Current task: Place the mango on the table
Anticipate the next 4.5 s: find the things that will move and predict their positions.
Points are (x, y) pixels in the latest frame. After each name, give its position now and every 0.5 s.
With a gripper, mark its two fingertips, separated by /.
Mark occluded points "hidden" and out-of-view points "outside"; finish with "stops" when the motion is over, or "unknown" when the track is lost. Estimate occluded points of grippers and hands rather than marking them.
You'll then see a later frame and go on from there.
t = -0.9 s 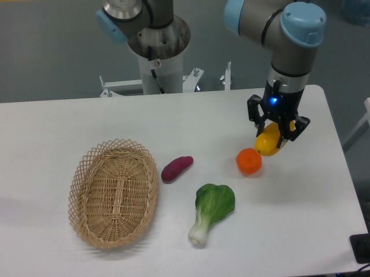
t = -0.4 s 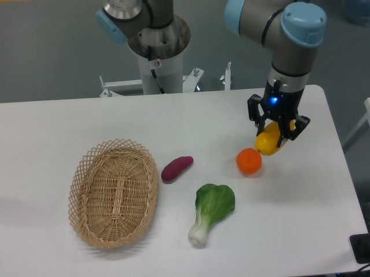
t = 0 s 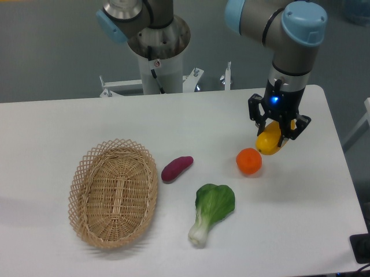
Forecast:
yellow mango: (272, 137) (267, 138) (263, 139) (250, 137) (221, 134) (210, 139) (205, 141) stops
gripper: (280, 143)/(261, 134) (277, 143)/(259, 134) (271, 146)/(255, 136) (260, 142)/(247, 130) (228, 139)/(215, 128) (212, 143)/(199, 132) (217, 145)/(197, 130) (243, 151)/(216, 135) (291, 140)/(258, 128) (321, 117)/(287, 102)

